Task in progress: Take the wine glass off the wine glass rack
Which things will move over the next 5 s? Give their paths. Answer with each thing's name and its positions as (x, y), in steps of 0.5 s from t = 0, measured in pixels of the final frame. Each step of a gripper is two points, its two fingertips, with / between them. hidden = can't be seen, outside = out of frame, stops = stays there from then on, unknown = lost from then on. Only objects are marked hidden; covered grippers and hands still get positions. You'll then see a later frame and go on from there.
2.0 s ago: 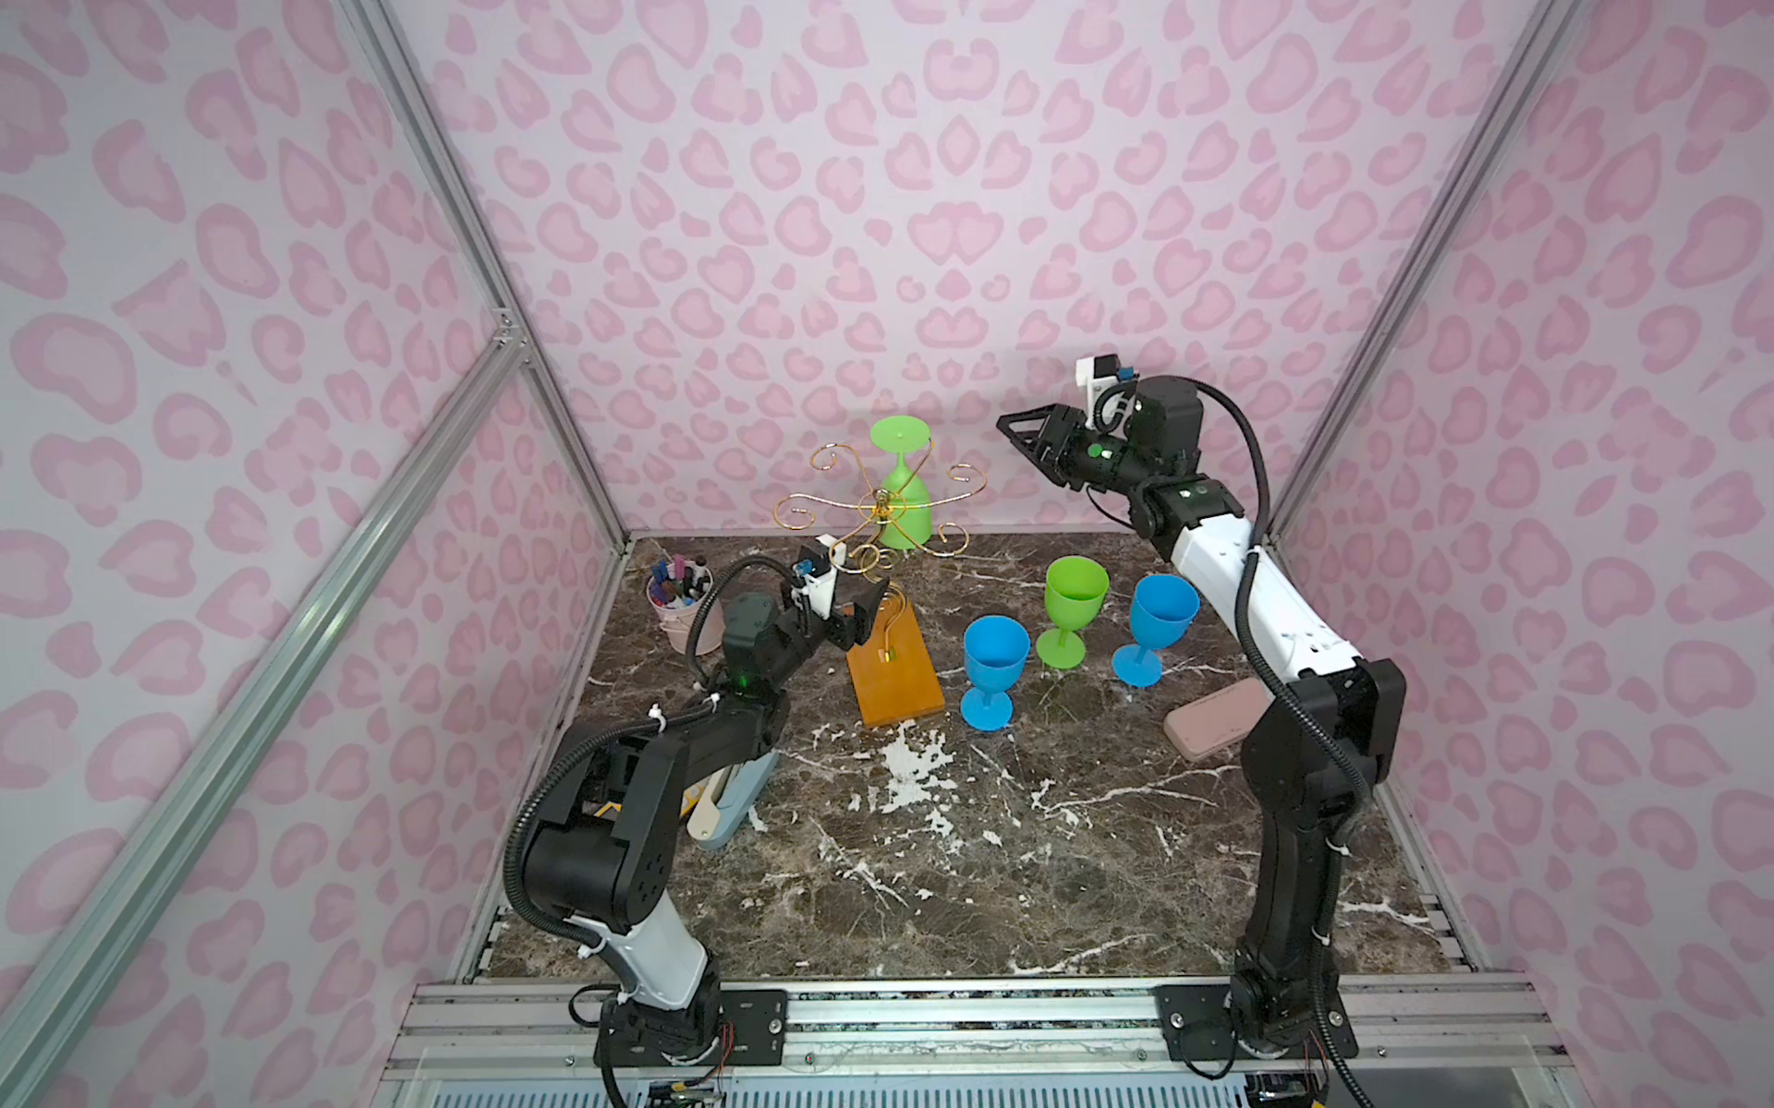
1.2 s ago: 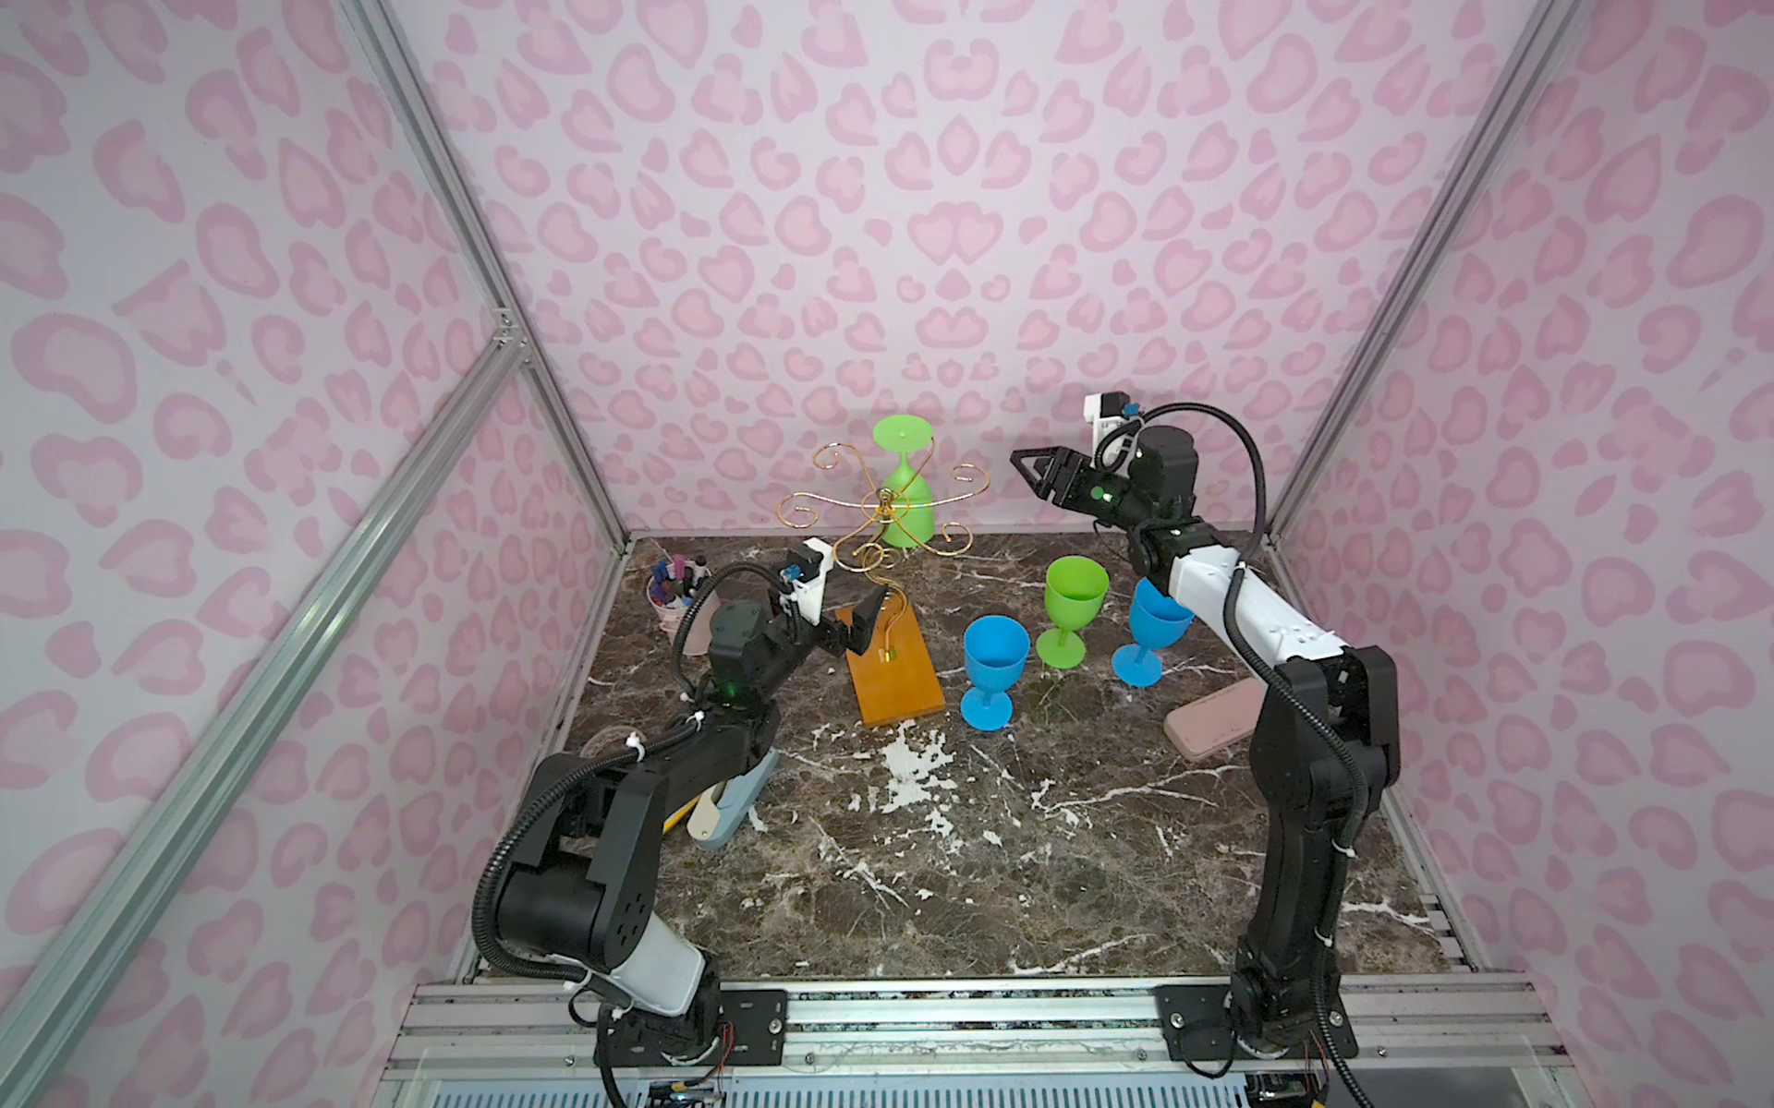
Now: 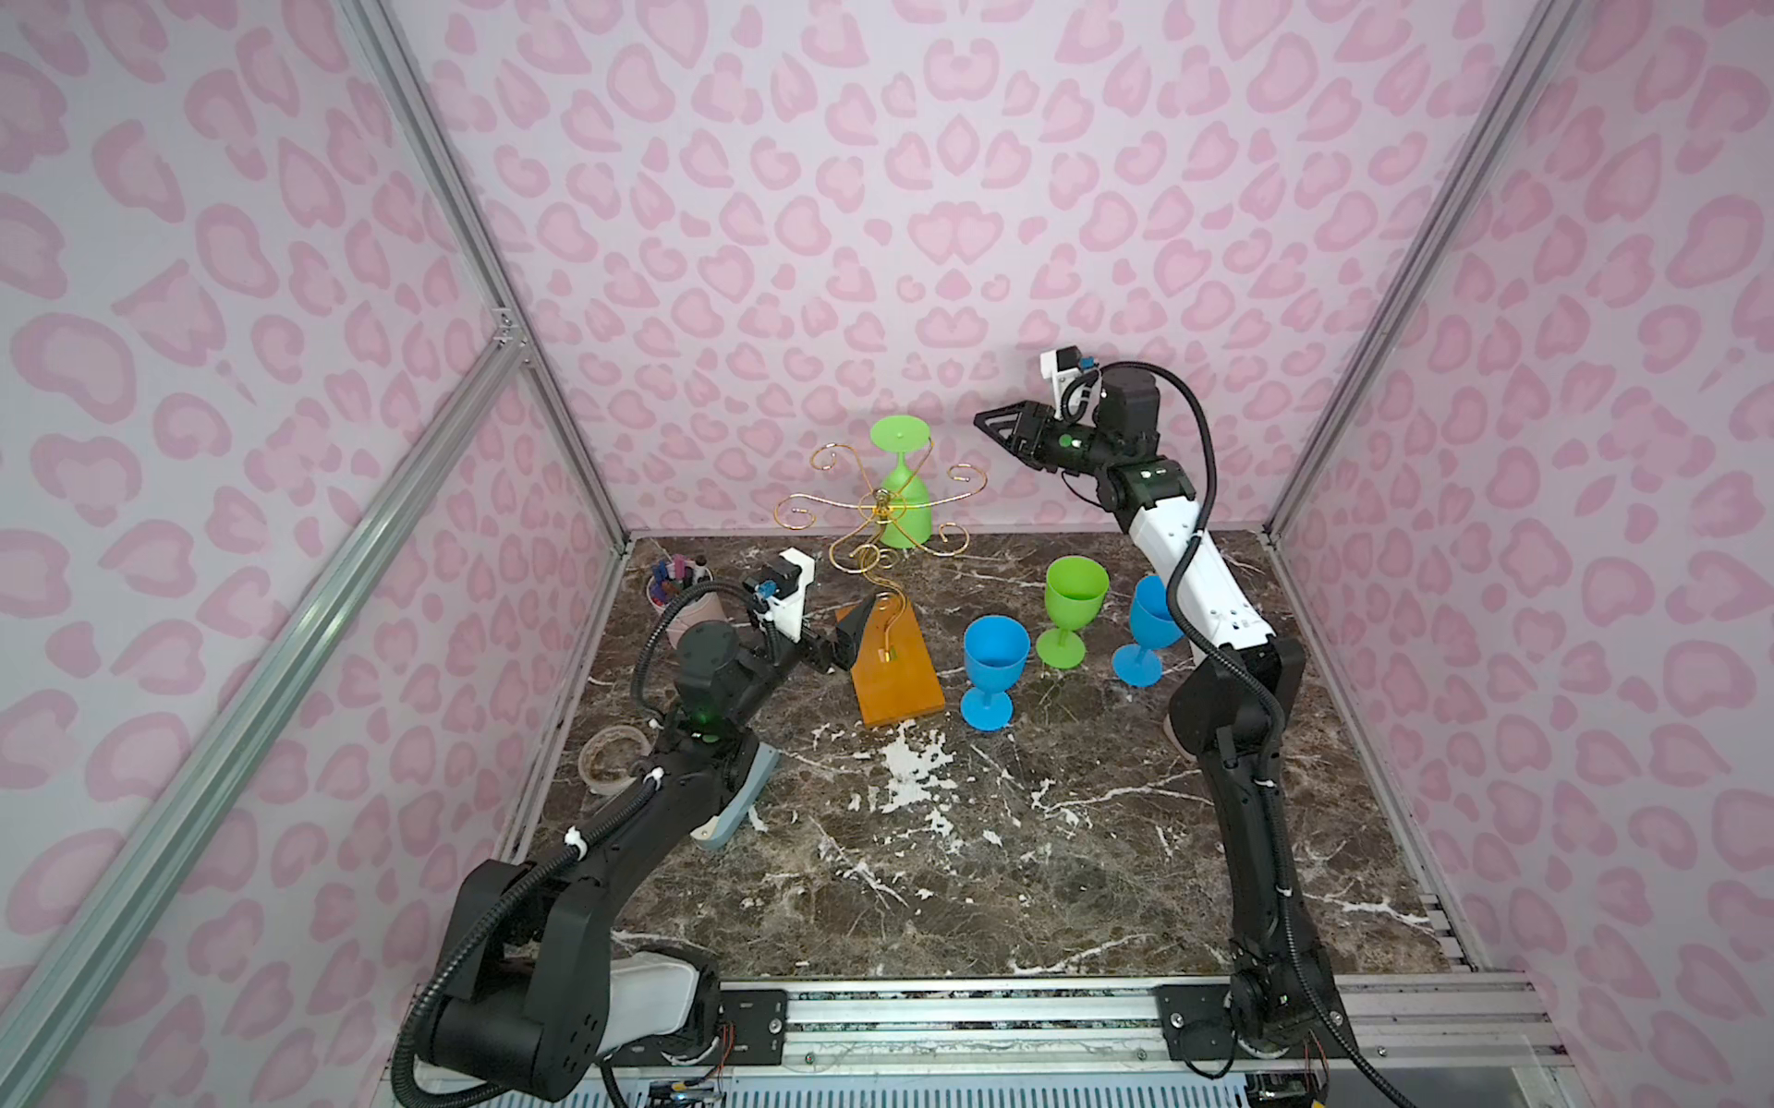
left gripper: (854, 593)/(876, 596) (840, 596)/(862, 596) (833, 609)/(854, 607) (835, 623)/(858, 624) (840, 627)/(863, 630) (842, 623)/(864, 628) (847, 613)/(869, 619) (858, 593)/(878, 601) (868, 579)/(888, 588) (877, 573)/(896, 581) (884, 568)/(900, 576)
right gripper: (973, 415)/(984, 429) (965, 443)/(976, 460) (966, 454)/(978, 468) (958, 461)/(969, 475) (958, 466)/(969, 480) (960, 467)/(971, 483) (963, 465)/(973, 484) (966, 458)/(975, 481) (975, 455)/(982, 480) stops

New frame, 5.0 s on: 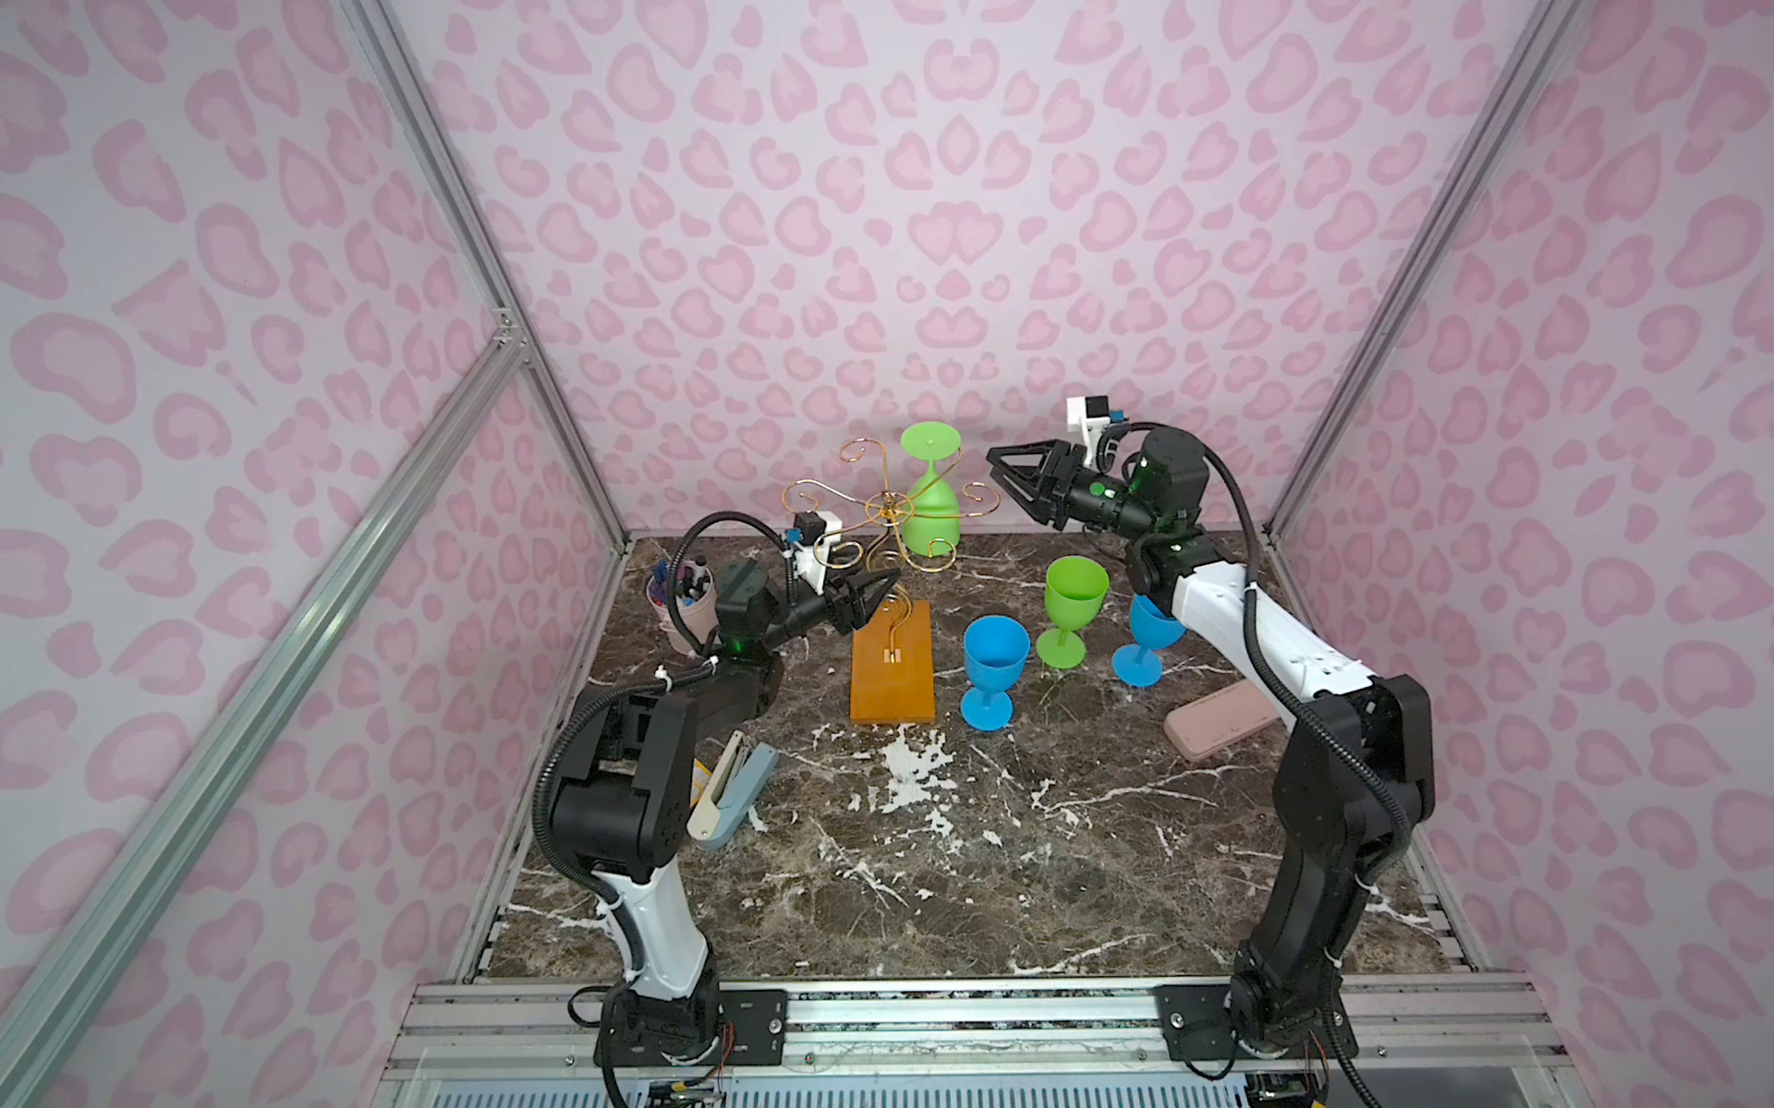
green plastic wine glass: (931, 499) (942, 510) (949, 518) (961, 525) stops
left gripper: (884, 568)/(901, 576) (876, 568)/(887, 579) (872, 572)/(883, 583) (871, 580)/(883, 591) stops
right gripper: (987, 449)/(992, 476) (987, 446)/(992, 474) (1020, 461)/(1029, 480) (1025, 475)/(1036, 493) (1018, 461)/(1028, 480) (1012, 446)/(1020, 468) (1003, 446)/(1012, 471) (998, 449)/(1006, 471) (990, 457)/(1001, 473) stops

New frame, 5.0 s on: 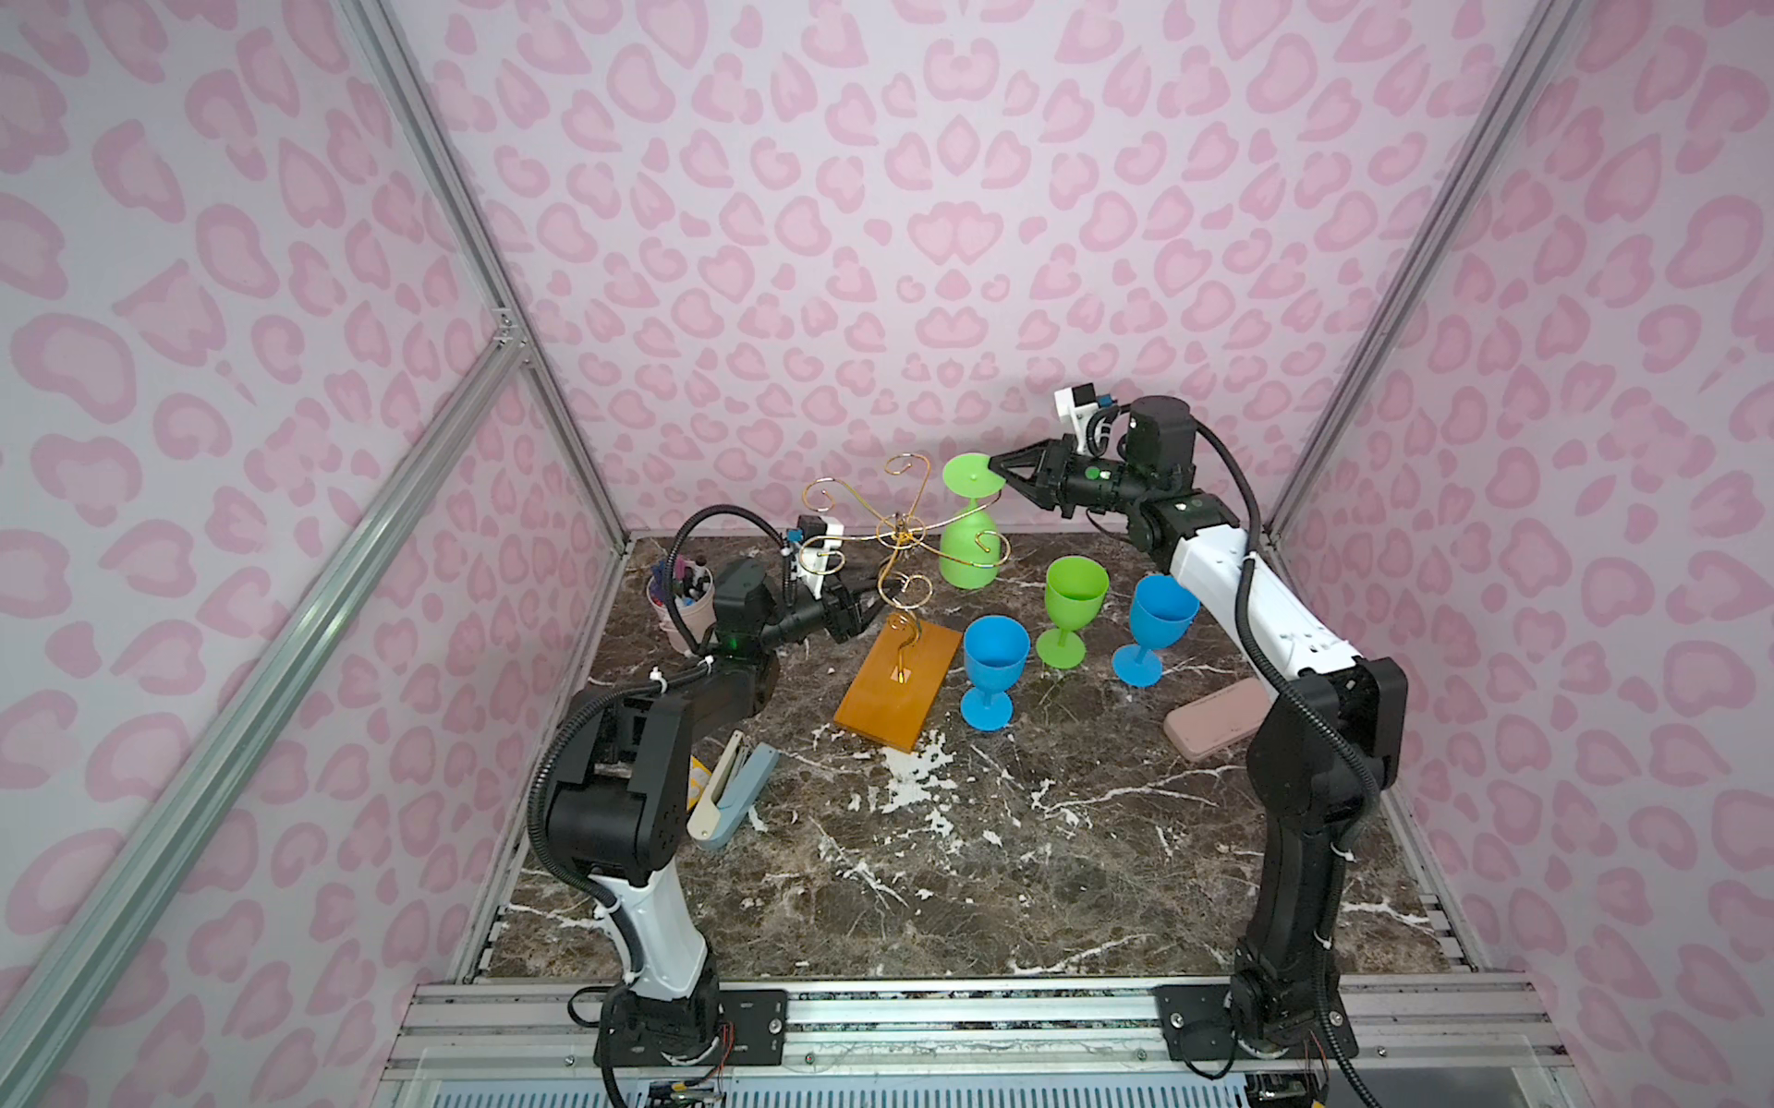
green plastic wine glass: (970, 529) (972, 518) (978, 517) (984, 516) (987, 521) (978, 526) (963, 525) (952, 509) (957, 493) (977, 486) (1001, 484)
right gripper: (987, 460)/(995, 468) (990, 458)/(996, 468) (994, 459)/(1000, 467) (1000, 457)/(1006, 467) (1003, 460)/(1009, 470) (995, 468)/(1000, 477) (978, 468)/(984, 476) (967, 452)/(973, 461) (975, 436)/(980, 446) (998, 428)/(1003, 438) (1024, 427)/(1029, 435)

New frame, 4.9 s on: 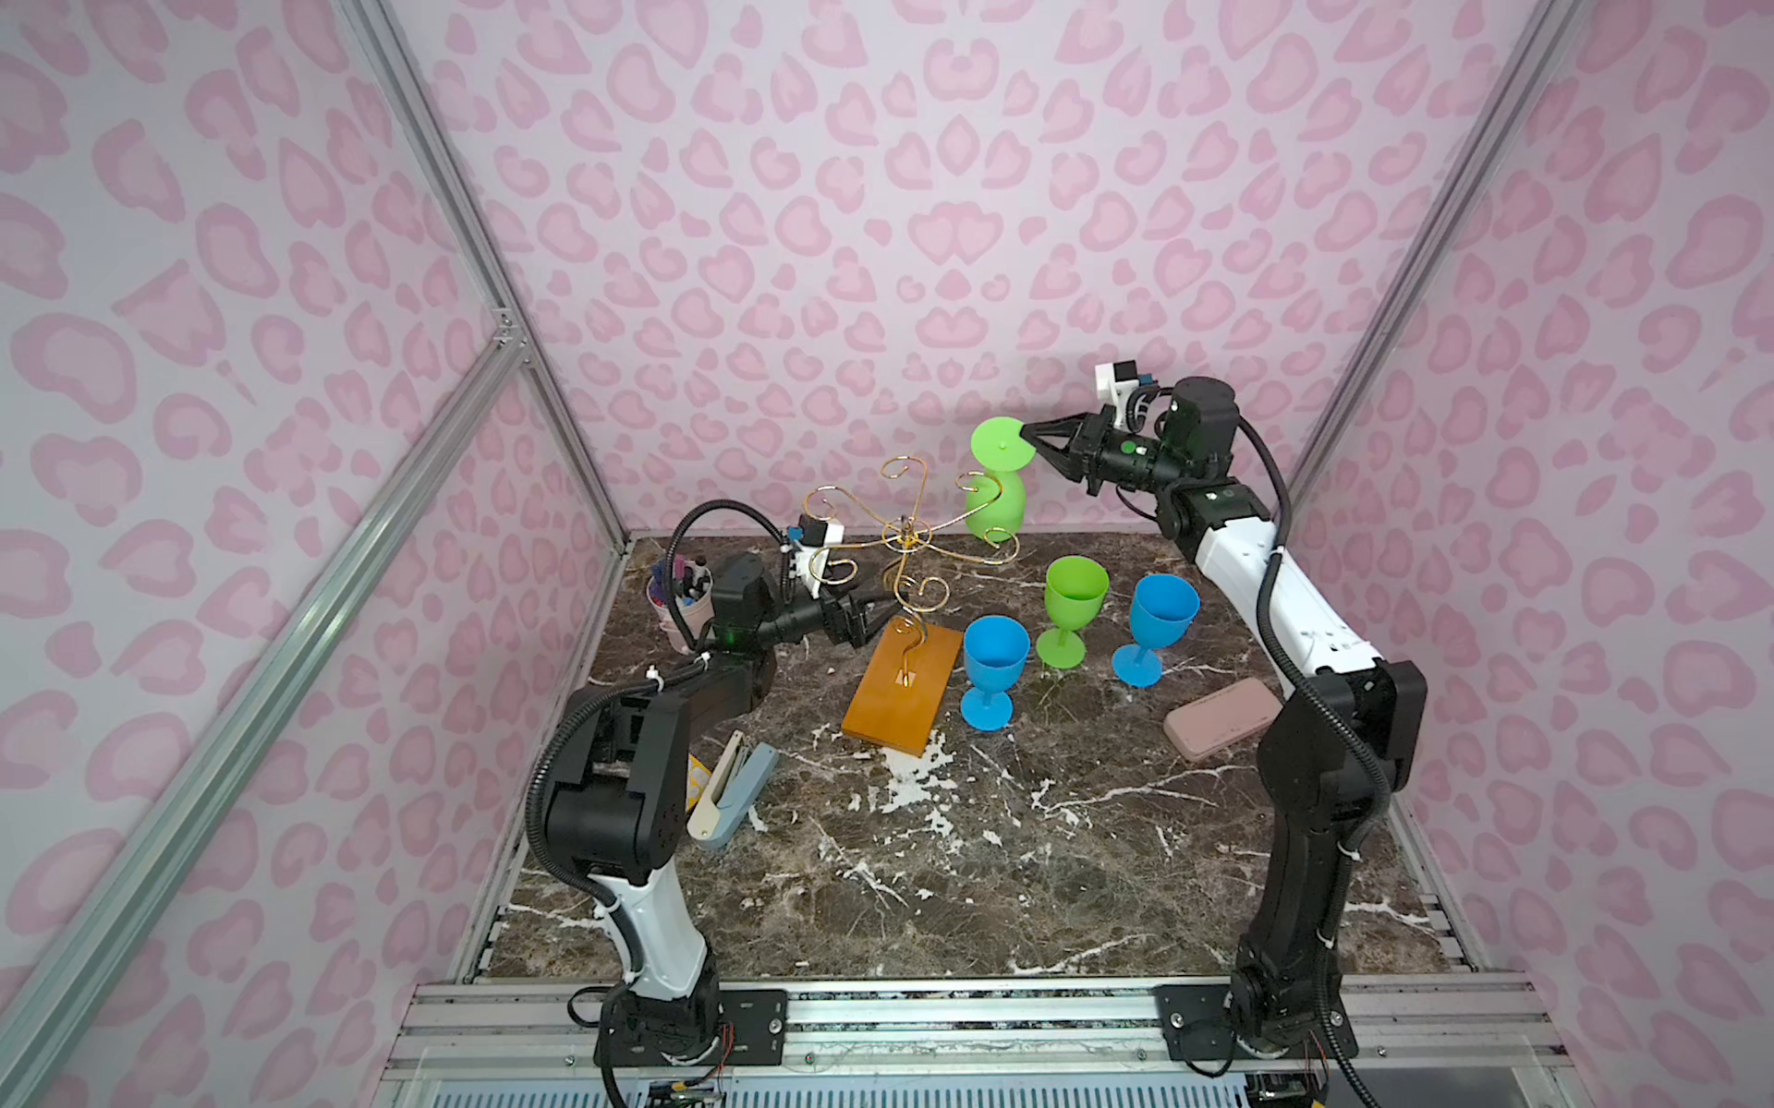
green plastic wine glass: (998, 485) (1023, 482) (1039, 482) (1058, 497) (1077, 512) (1078, 532) (1075, 543) (1051, 554) (1044, 560) stops
left gripper: (892, 596)/(901, 604) (890, 598)/(898, 607) (884, 607)/(895, 615) (863, 623)/(879, 634) (841, 639)/(863, 653) (787, 582)/(832, 612) (898, 546)/(915, 562) (990, 551)/(995, 571) (1002, 558)/(1008, 575) (1015, 564)/(1021, 579) (1026, 569)/(1031, 583)
right gripper: (1020, 427)/(1026, 435) (1048, 427)/(1053, 438) (1067, 427)/(1073, 438) (1076, 444)/(1082, 455) (1085, 462)/(1090, 473) (1081, 493)/(1087, 504) (1078, 518)/(1081, 532) (1051, 532)/(1053, 546) stops

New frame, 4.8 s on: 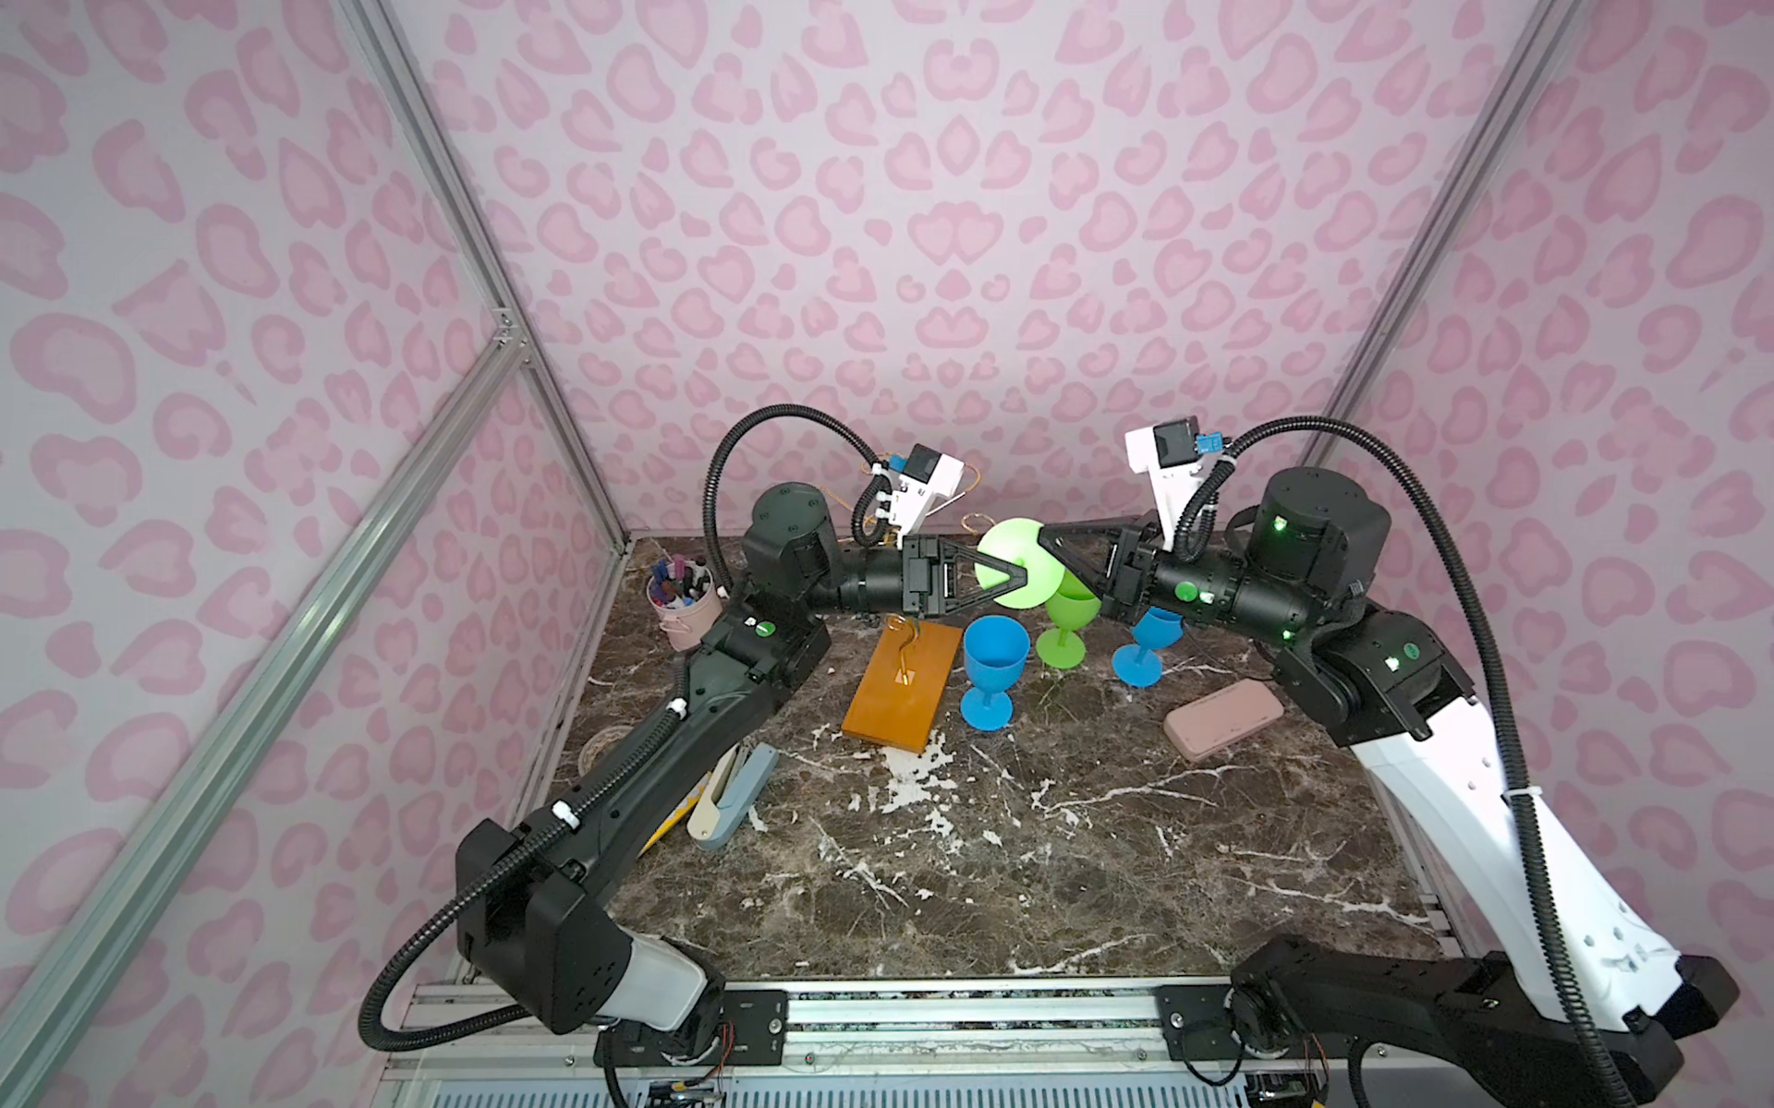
green plastic wine glass: (1034, 571) (1042, 573) (1049, 575) (1056, 578) (1064, 576) (1071, 527) (1074, 476) (1073, 438) (1066, 403) (1056, 389) (1051, 386)
left gripper: (1023, 568)/(1028, 582) (1031, 571)/(1036, 584) (1038, 574)/(1044, 586) (1045, 578)/(1051, 589) (1053, 572)/(1057, 583) (1053, 540)/(1056, 552) (1049, 501)/(1052, 515) (1041, 450)/(1044, 464) (1015, 409)/(1018, 423) (998, 397)/(1001, 413) (993, 394)/(996, 411)
right gripper: (1039, 529)/(1042, 543) (1047, 532)/(1051, 547) (1055, 536)/(1060, 552) (1063, 537)/(1069, 555) (1097, 539)/(1103, 563) (1140, 543)/(1152, 571) (1158, 517)/(1169, 543) (1144, 472)/(1150, 494) (1124, 438)/(1118, 458) (1124, 417)/(1120, 434) (1121, 404)/(1107, 427)

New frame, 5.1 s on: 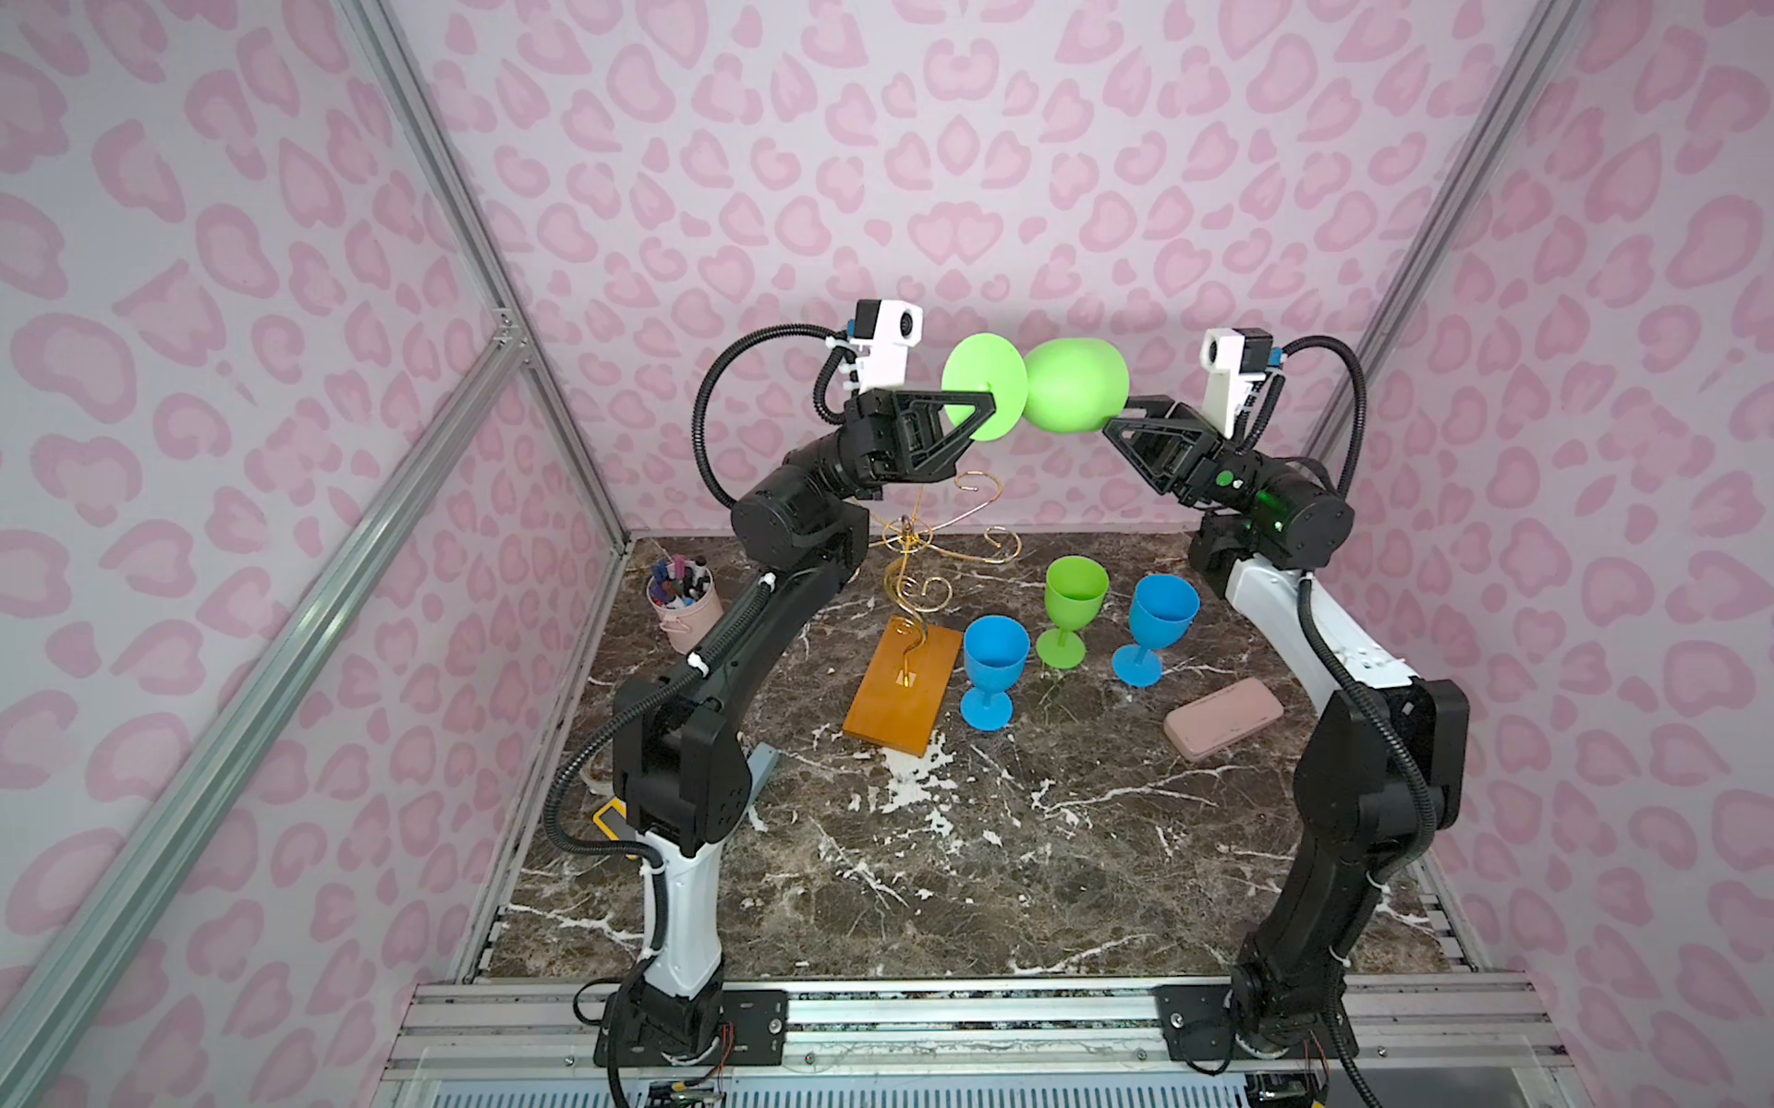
green plastic wine glass: (1051, 385) (1042, 388) (1034, 391) (1133, 328) (1204, 381) (1200, 577) (1146, 681) (1113, 695) stops
left gripper: (992, 393)/(995, 410) (979, 391)/(984, 407) (942, 366)/(951, 382) (927, 390)/(975, 405) (908, 424)/(966, 427) (843, 470)/(890, 483) (743, 526)/(813, 549) (706, 572)/(782, 558) (699, 580)/(765, 573) (699, 617)/(760, 614) (710, 668)/(773, 665)
right gripper: (1120, 402)/(1103, 427) (1123, 388)/(1095, 421) (1123, 391)/(1078, 427) (1204, 349)/(1160, 369) (1253, 402)/(1211, 413) (1219, 573)/(1188, 588) (1146, 664)/(1126, 679) (1115, 669)/(1095, 682) (1115, 639)/(1096, 659) (1150, 630)/(1129, 646) (1192, 668)/(1164, 670)

